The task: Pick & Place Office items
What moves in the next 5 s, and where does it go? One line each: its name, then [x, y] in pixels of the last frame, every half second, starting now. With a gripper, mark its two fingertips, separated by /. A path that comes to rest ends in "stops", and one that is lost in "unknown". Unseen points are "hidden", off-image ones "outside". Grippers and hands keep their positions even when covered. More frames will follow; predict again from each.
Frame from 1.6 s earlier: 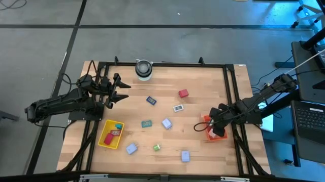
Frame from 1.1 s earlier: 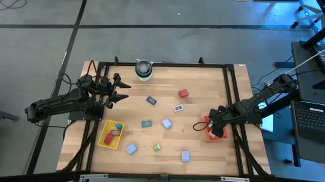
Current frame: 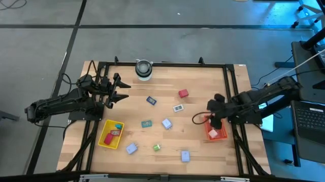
robot's left gripper: [131, 87]/[129, 95] [131, 87]/[129, 95] [136, 85]/[134, 93] [141, 81]/[140, 88] [140, 78]/[140, 85] [140, 78]/[140, 85] [140, 79]/[140, 85] [140, 80]/[140, 86] stops
robot's right gripper: [206, 117]/[207, 110] [208, 100]/[209, 93] [204, 99]/[205, 91] [198, 91]/[199, 84] [190, 90]/[191, 83] [186, 90]/[188, 84] [185, 92]/[187, 84] [183, 98]/[183, 89] [184, 97]/[184, 89] [184, 100]/[185, 92] [182, 99]/[182, 93]

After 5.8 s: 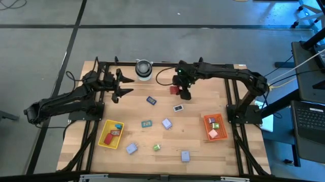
red charger plug: [175, 90] [186, 94] [197, 98] [202, 106] [210, 113] [214, 120] [213, 122] stops
robot's right gripper: [176, 94]/[176, 88] [192, 98]/[193, 92] [201, 100]/[202, 93] [202, 111]/[203, 105] [211, 119]/[213, 114] [215, 124]/[217, 119] [213, 128]/[215, 123] [213, 128]/[216, 122] [213, 128]/[216, 122] [215, 128]/[218, 122] [216, 129]/[220, 123]

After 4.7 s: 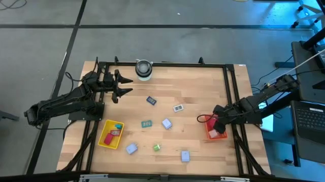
robot's left gripper: [133, 81]/[133, 89] [133, 82]/[133, 89] [133, 82]/[133, 89] [133, 81]/[133, 89] [134, 79]/[134, 86] [135, 75]/[136, 82] [136, 76]/[137, 83] [140, 79]/[141, 85] [140, 86]/[141, 92] [144, 89]/[145, 97] [148, 94]/[146, 102]
robot's right gripper: [214, 127]/[217, 121] [216, 129]/[220, 123] [215, 127]/[217, 122] [212, 119]/[213, 115] [205, 105]/[206, 102] [204, 103]/[204, 100] [200, 96]/[200, 93] [192, 85]/[192, 84] [189, 85]/[190, 81] [189, 83]/[192, 77] [189, 84]/[192, 78]

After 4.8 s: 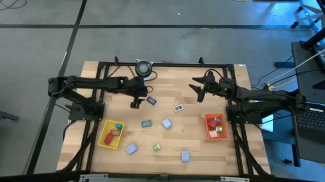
dark blue eraser: [151, 101] [151, 101] hidden hidden hidden hidden hidden [161, 94] [148, 94] [130, 94] [124, 105]
robot's left gripper: [146, 92]/[145, 100] [150, 98]/[147, 106] [153, 98]/[149, 106] [153, 98]/[150, 105] [154, 100]/[150, 107] [153, 101]/[150, 108] [153, 102]/[151, 106] [159, 96]/[159, 100] [149, 80]/[149, 85] [129, 89]/[129, 94] [122, 116]/[119, 120]

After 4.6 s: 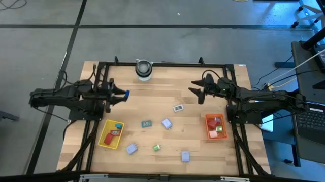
dark blue eraser: [127, 95] [123, 107] [120, 120] [116, 132] [116, 132] stops
robot's left gripper: [128, 93]/[128, 98] [119, 120]/[116, 124] [118, 127]/[117, 131] [116, 133]/[116, 137] [114, 130]/[115, 134] [112, 129]/[114, 134] [111, 129]/[113, 135] [116, 125]/[117, 133] [131, 96]/[134, 105] [137, 97]/[138, 104] [140, 106]/[141, 113]
robot's right gripper: [188, 88]/[191, 82] [188, 89]/[191, 83] [188, 89]/[191, 83] [188, 89]/[191, 83] [188, 89]/[191, 83] [188, 90]/[191, 84] [188, 90]/[191, 84] [189, 91]/[191, 85] [188, 90]/[189, 83] [198, 89]/[199, 82] [200, 89]/[201, 82]

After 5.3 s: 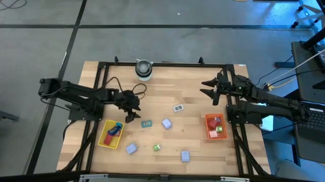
teal eraser: [147, 124] [147, 124] [147, 124] [147, 124] [147, 124] [148, 122] [152, 115] [137, 102] [123, 110] [120, 120] [117, 130]
robot's left gripper: [140, 111]/[140, 117] [143, 114]/[143, 121] [144, 118]/[144, 126] [144, 121]/[144, 128] [145, 120]/[146, 127] [145, 121]/[145, 126] [150, 118]/[151, 122] [135, 98]/[137, 102] [124, 111]/[123, 115] [121, 119]/[118, 124] [115, 130]/[113, 134]

